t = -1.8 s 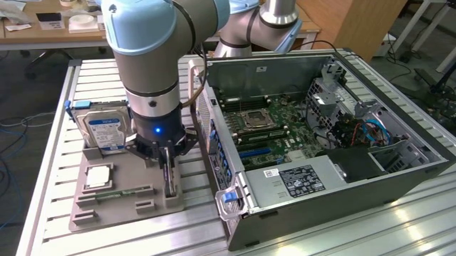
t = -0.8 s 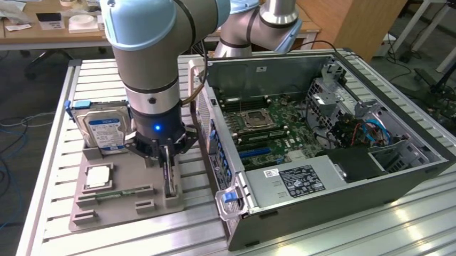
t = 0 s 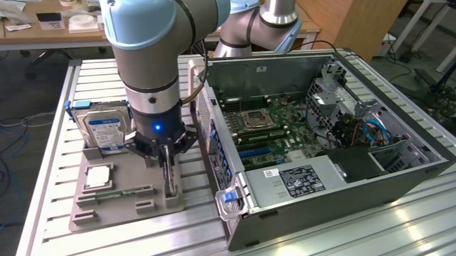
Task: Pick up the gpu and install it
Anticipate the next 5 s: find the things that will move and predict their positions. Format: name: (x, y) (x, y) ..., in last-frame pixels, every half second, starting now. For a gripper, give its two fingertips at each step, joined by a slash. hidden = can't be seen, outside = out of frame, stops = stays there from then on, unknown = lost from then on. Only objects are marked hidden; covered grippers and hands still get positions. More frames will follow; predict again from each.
graphics card: (167, 164) (167, 161) (167, 159) (166, 157) (166, 155) (165, 151) (165, 147) (164, 142) (163, 136) (162, 129) (161, 121)
gripper: (171, 162)/(163, 164) (171, 160)/(163, 161) (171, 157)/(162, 158) (170, 153)/(161, 154) (170, 153)/(161, 154) (170, 151)/(161, 152) (169, 146)/(160, 147) (169, 142)/(159, 143) (168, 136)/(159, 137) (167, 129)/(157, 130) (166, 122)/(156, 123)

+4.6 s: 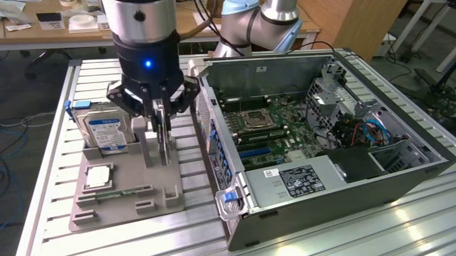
graphics card: (162, 127) (161, 120) (159, 112) (158, 105) (157, 99) (156, 94) (156, 92) (156, 91) (156, 91) (160, 91) (166, 90)
gripper: (167, 128)/(157, 129) (166, 121)/(156, 121) (165, 113)/(155, 114) (164, 106)/(153, 106) (164, 100)/(152, 100) (163, 95)/(152, 96) (163, 92)/(151, 93) (163, 92)/(151, 93) (163, 92)/(151, 93) (166, 92)/(154, 93) (171, 91)/(160, 92)

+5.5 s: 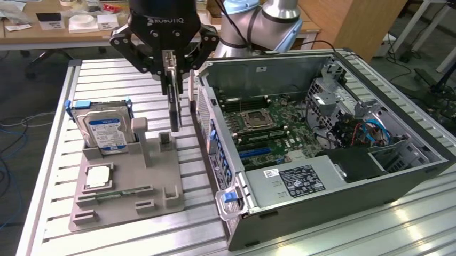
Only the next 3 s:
graphics card: (173, 90) (181, 89) (189, 88) (197, 87) (206, 86) (217, 86) (227, 85)
gripper: (178, 91)/(166, 91) (185, 90)/(174, 91) (192, 89)/(181, 90) (200, 89)/(189, 89) (209, 88)/(198, 88) (218, 87)/(208, 87) (229, 86)/(218, 86)

